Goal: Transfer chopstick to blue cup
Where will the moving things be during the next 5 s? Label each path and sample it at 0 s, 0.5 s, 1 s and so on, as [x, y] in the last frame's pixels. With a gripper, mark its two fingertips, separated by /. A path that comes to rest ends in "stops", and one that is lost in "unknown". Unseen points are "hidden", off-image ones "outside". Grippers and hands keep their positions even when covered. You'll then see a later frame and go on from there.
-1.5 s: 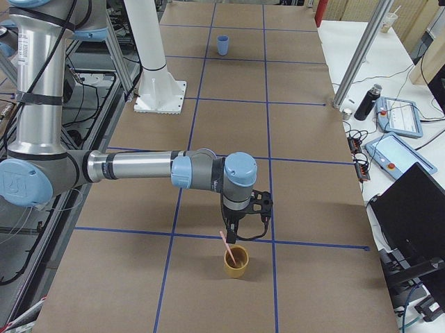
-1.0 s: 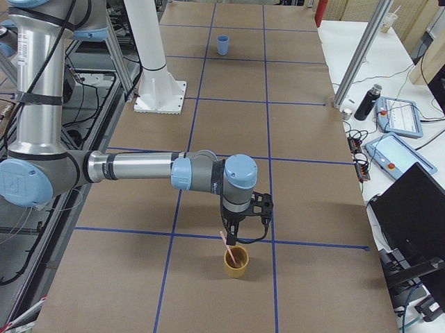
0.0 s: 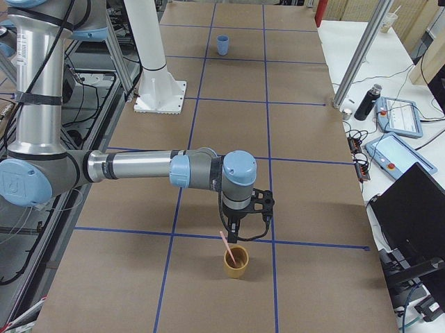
blue cup: [222, 45] [222, 45] [222, 45] [222, 45] [222, 45] [222, 45] [222, 45] [222, 45] [223, 44] [224, 43] [237, 49]
robot's left gripper: outside outside [249, 2]/[250, 7] [234, 17]/[236, 21] [225, 27]/[227, 32] [222, 30]/[224, 36] [221, 35]/[222, 41] [219, 37]/[220, 43] [220, 42]/[220, 42] [222, 39]/[222, 39] [230, 41]/[230, 41]
robot's right gripper: [235, 214]/[233, 239] [240, 206]/[240, 231] [241, 203]/[241, 227] [241, 200]/[241, 225] [243, 199]/[242, 223] stops

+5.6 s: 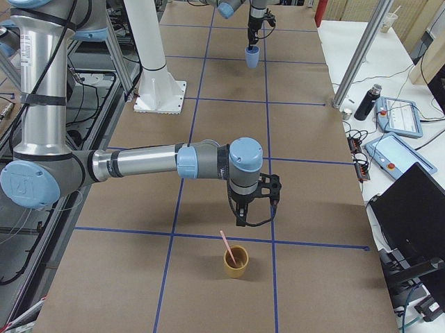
blue cup: [252, 57] [262, 74] [259, 83] [256, 89] stops
robot's left gripper: [249, 51]/[249, 52] [259, 68]/[259, 68] [256, 80]/[256, 80] [252, 83]/[252, 84] [252, 85]/[253, 87] [255, 74]/[260, 80] [259, 54]/[265, 60] [261, 51]/[266, 58] stops
robot's right gripper: [243, 198]/[241, 222] [243, 197]/[241, 222] [242, 196]/[241, 221] [242, 196]/[241, 220] [242, 196]/[241, 220] [242, 196]/[242, 220] [234, 207]/[233, 232] [228, 221]/[221, 247] [239, 227]/[231, 252] [239, 227]/[230, 251] [235, 225]/[226, 248]

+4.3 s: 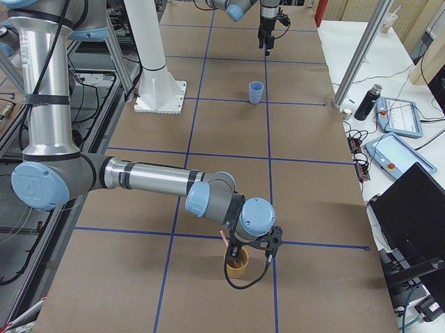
pink chopstick: [230, 251] [230, 251] [230, 251] [230, 251] hidden hidden hidden hidden [254, 210] [271, 154] [288, 99]
yellow cup: [236, 262] [236, 262] [236, 262] [239, 258] [247, 252] [247, 250] stops
robot's left gripper: [260, 51]/[266, 57] [258, 49]/[264, 56] [258, 49]/[264, 55] [258, 48]/[263, 55] [257, 48]/[263, 54] [257, 48]/[263, 54] [257, 47]/[262, 53] [257, 47]/[262, 52] [257, 46]/[263, 52] [260, 42]/[265, 48] [271, 24]/[274, 30]
robot's right gripper: [240, 227]/[232, 251] [236, 225]/[227, 249] [232, 228]/[225, 246] [228, 234]/[226, 239] [224, 232]/[223, 235] [217, 226]/[216, 228] [218, 223]/[217, 225] [228, 219]/[227, 222] [234, 198]/[233, 200] [255, 148]/[254, 151] [274, 85]/[274, 87]

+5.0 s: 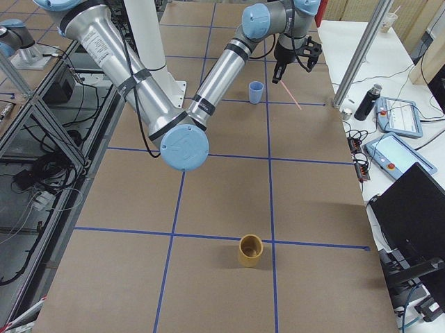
pink chopstick: [290, 94] [273, 76] [257, 60] [254, 67] [251, 73] [250, 79] [250, 81] stops
robot's left gripper: [271, 23]/[274, 29] [276, 12]/[277, 18] [277, 10]/[278, 17] [277, 10]/[278, 17] [277, 11]/[278, 17] [277, 11]/[278, 17] [277, 11]/[278, 17] [277, 11]/[278, 18] [278, 9]/[279, 15] outside/[272, 6] outside/[262, 2]
robot's right gripper: [275, 81]/[274, 83] [265, 51]/[264, 53] [245, 49]/[245, 51] [241, 56]/[240, 57] [240, 62]/[239, 63] [240, 69]/[240, 70] [243, 71]/[242, 74] [251, 65]/[250, 79] [269, 95]/[273, 112] [277, 172]/[284, 191] [273, 212]/[276, 236]

